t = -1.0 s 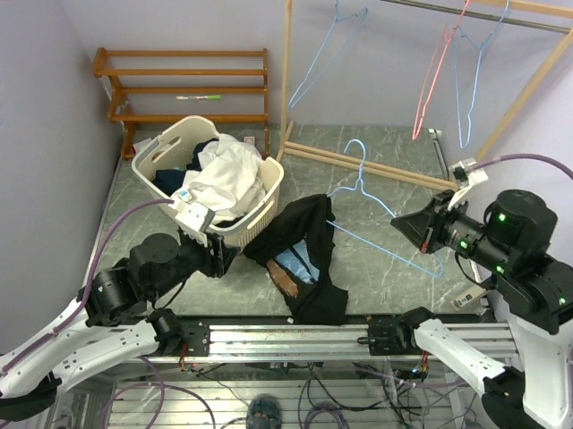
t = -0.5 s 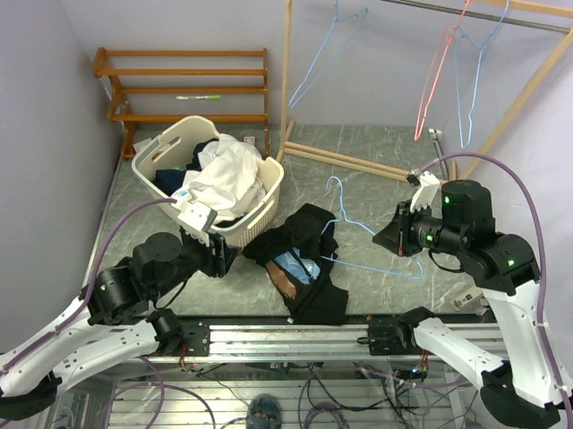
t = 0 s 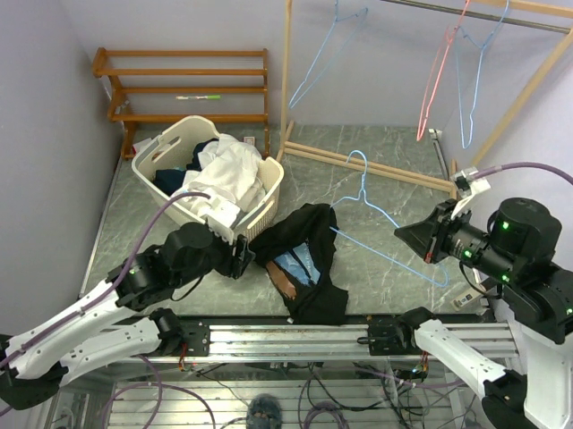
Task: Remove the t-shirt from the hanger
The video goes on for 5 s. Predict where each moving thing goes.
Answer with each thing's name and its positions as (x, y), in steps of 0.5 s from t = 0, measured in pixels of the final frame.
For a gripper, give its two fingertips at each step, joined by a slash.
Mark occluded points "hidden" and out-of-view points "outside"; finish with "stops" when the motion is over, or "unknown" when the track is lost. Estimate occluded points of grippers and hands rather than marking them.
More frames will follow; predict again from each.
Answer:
light blue wire hanger: (379, 227) (376, 219) (395, 162) (401, 95) (399, 64) (391, 57) (389, 60) stops
robot's left gripper: (237, 243)/(254, 254) (237, 244)/(253, 255) (236, 244)/(252, 255) (235, 244)/(250, 255) (234, 244)/(250, 255) (234, 244)/(250, 255) (234, 244)/(250, 255) (234, 243)/(251, 256) (267, 248)/(283, 259) (305, 253)/(327, 270) (303, 268)/(319, 282)
robot's right gripper: (396, 229)/(397, 229) (396, 233)/(398, 233) (423, 184)/(425, 184) (406, 111)/(407, 111) (397, 76)/(399, 77) (389, 63)/(391, 63) (380, 73)/(391, 75) (389, 125)/(418, 130) (394, 226)/(420, 221) (388, 239)/(415, 234) (385, 240)/(411, 236)

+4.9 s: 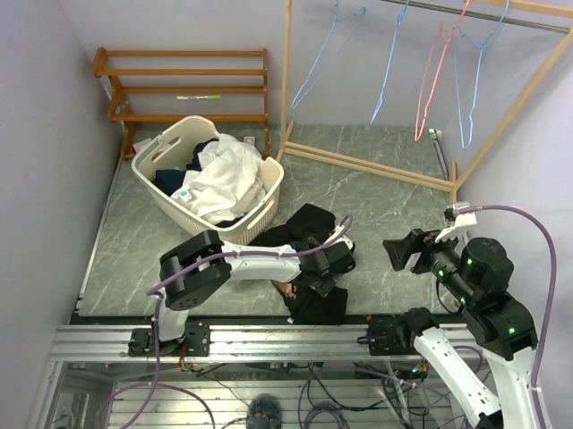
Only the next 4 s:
black printed t-shirt: (304, 263) (311, 249) (282, 175) (232, 129) (215, 175) (217, 189) stops
robot's left gripper: (301, 267)/(320, 283) (308, 267)/(308, 267) (270, 145)/(270, 145) (206, 94)/(206, 94) (205, 182)/(207, 182) (218, 203)/(227, 201) (205, 197)/(232, 190) (182, 192)/(211, 191) (174, 211)/(204, 210)

